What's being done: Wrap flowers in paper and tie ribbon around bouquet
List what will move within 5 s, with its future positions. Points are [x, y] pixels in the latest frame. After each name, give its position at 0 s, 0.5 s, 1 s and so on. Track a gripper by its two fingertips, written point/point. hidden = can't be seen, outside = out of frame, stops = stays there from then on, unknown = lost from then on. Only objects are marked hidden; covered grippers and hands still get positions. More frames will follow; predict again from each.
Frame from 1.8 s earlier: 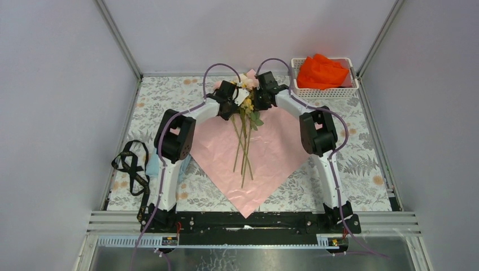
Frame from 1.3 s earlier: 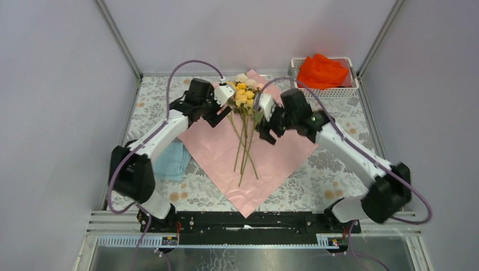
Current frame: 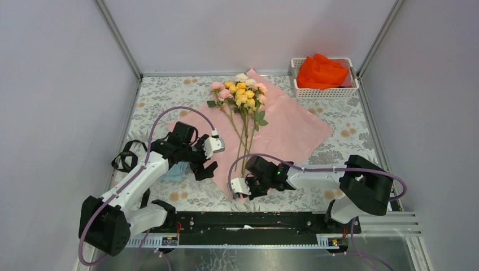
pink and purple wrapping paper: [249, 136] [249, 133] [250, 131] [250, 129] [251, 128] [251, 127] stops
robot's left gripper: [210, 158]/[215, 176] [227, 178]/[225, 198] [235, 182]/[235, 186] [238, 181]/[238, 183] [238, 171]/[237, 189] [239, 180]/[239, 180] [239, 170]/[239, 170] [240, 167]/[240, 167] [239, 167]/[239, 167] [233, 163]/[233, 179] [230, 171]/[230, 171]
robot's right gripper: [248, 194]/[248, 194] [249, 188]/[249, 188] [252, 185]/[252, 185] [250, 180]/[250, 180] [251, 175]/[251, 175] [251, 178]/[251, 171] [257, 170]/[264, 154] [256, 183]/[263, 169] [258, 181]/[260, 178] [260, 172]/[260, 172] [260, 164]/[260, 164]

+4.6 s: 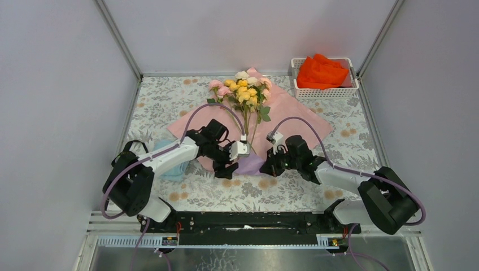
robot's left gripper: [232, 165]/[232, 179] [228, 165]/[229, 167] [231, 149]/[235, 159] [233, 158]/[236, 165] [232, 158]/[235, 165] [204, 164]/[207, 171] [244, 153]/[244, 153] [253, 167]/[253, 167] [227, 168]/[227, 168] [226, 158]/[226, 158] [238, 165]/[238, 165]
robot's right gripper: [260, 170]/[260, 170] [260, 162]/[260, 162] [260, 158]/[260, 158] [263, 148]/[268, 147] [261, 163]/[261, 163] [266, 163]/[266, 163] [266, 163]/[266, 163] [264, 162]/[264, 162] [267, 162]/[267, 162] [269, 162]/[269, 162] [276, 163]/[276, 163]

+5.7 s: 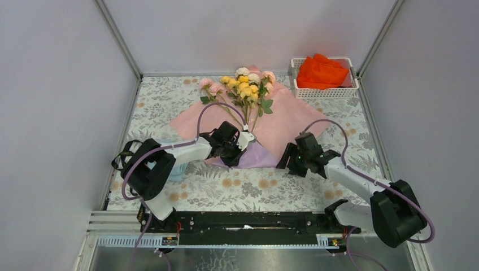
pink flower stem: [228, 109] [228, 109] [228, 110] [228, 110] [228, 110] [228, 110] [231, 110] [237, 111] [242, 104] [246, 91] [243, 82]
bunch of yellow and cream flowers: [249, 109] [249, 109] [249, 109] [249, 109] [249, 109] [249, 109] [253, 108] [261, 107] [265, 107] stops
robot's left gripper: [238, 165]/[238, 165] [239, 165]/[239, 165] [255, 158]/[256, 160] [258, 157]/[259, 158] [256, 156]/[257, 158] [221, 111]/[237, 113] [227, 113]/[237, 112] [236, 113]/[236, 113] [247, 107]/[247, 107] [244, 92]/[244, 92] [238, 81]/[238, 81]
robot's right gripper: [277, 167]/[288, 172] [271, 162]/[276, 167] [275, 164]/[275, 164] [272, 159]/[279, 165] [275, 163]/[275, 163] stops

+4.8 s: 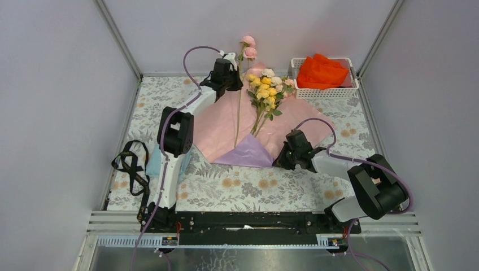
pink and purple wrapping paper: [254, 121] [254, 121] [254, 121] [254, 123] [254, 124] [254, 124] [254, 124] [249, 123] [243, 122] [240, 121] [237, 120]
pink flower stem: [242, 83] [245, 81] [243, 107] stops
robot's left gripper: [239, 83]/[239, 83] [240, 83]/[240, 83] [241, 110]/[241, 110] [240, 114]/[247, 112] [240, 120]/[251, 130] [249, 154]/[249, 154] [248, 157]/[248, 157] [248, 154]/[248, 154] [250, 150]/[250, 150] stops
robot's right gripper: [273, 164]/[273, 164] [272, 164]/[272, 164] [272, 164]/[272, 164] [274, 165]/[274, 165] [275, 166]/[275, 166] [276, 166]/[278, 167] [274, 164]/[284, 170] [280, 166]/[280, 166] [280, 153]/[280, 153] [260, 152]/[260, 152] [248, 159]/[248, 159]

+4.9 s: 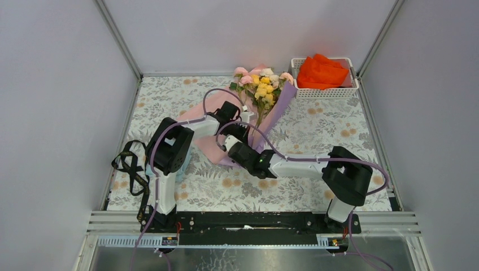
pink and purple wrapping paper: [237, 120] [238, 120] [239, 120] [237, 120] [231, 123] [226, 129] [224, 130] [224, 130] [223, 131] [223, 132] [224, 144]
pink flower stem: [243, 108] [244, 108] [244, 108] [244, 108] [242, 108] [234, 111] [231, 112] [230, 112] [230, 113] [230, 114] [229, 125]
bunch of yellow and cream flowers: [265, 106] [265, 107] [265, 107] [265, 107] [256, 107] [246, 109] [243, 109] [243, 111] [243, 112] [243, 114] [244, 124]
robot's left gripper: [248, 150]/[248, 150] [243, 146]/[248, 149] [259, 111]/[268, 122] [275, 118]/[282, 126] [247, 111]/[247, 111] [230, 125]/[230, 125] [230, 125]/[230, 125] [228, 125]/[228, 125] [227, 126]/[227, 126] [227, 130]/[227, 130] [230, 145]/[230, 145]
robot's right gripper: [250, 158]/[250, 158] [248, 160]/[248, 160] [249, 162]/[249, 162] [249, 162]/[249, 162] [250, 163]/[250, 163] [252, 168]/[253, 166] [240, 162]/[245, 151] [253, 165]/[254, 165] [257, 158]/[268, 156] [255, 157]/[255, 157] [264, 176]/[273, 177]

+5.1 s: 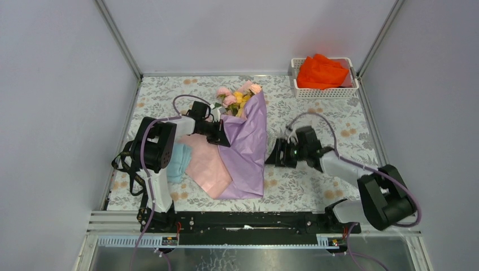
pink and purple wrapping paper: [225, 147] [225, 147] [225, 149] [226, 150] [225, 150] [225, 150] [226, 150] [227, 150] [230, 149] [233, 148] [237, 143]
pink flower stem: [229, 128] [229, 128] [229, 129] [230, 130] [229, 130] [229, 130] [229, 130] [230, 129] [232, 128] [234, 127] [245, 122]
bunch of yellow and cream flowers: [245, 127] [245, 127] [246, 128] [247, 129] [246, 129] [245, 129] [246, 129] [248, 128] [250, 128] [252, 127] [262, 124]
robot's left gripper: [230, 145]/[230, 145] [229, 144]/[229, 144] [217, 127]/[225, 127] [219, 123]/[219, 123] [219, 129]/[219, 129] [219, 130]/[219, 130] [220, 129]/[220, 129] [199, 122]/[212, 124] [180, 133]/[196, 138] [203, 133]/[207, 135] [222, 116]/[222, 116]
robot's right gripper: [265, 162]/[275, 164] [260, 122]/[267, 124] [262, 129]/[262, 129] [268, 129]/[268, 129] [274, 124]/[278, 125] [253, 126]/[254, 126] [238, 142]/[238, 142] [236, 160]/[236, 160] [240, 145]/[240, 145] [243, 144]/[243, 144] [252, 138]/[252, 138]

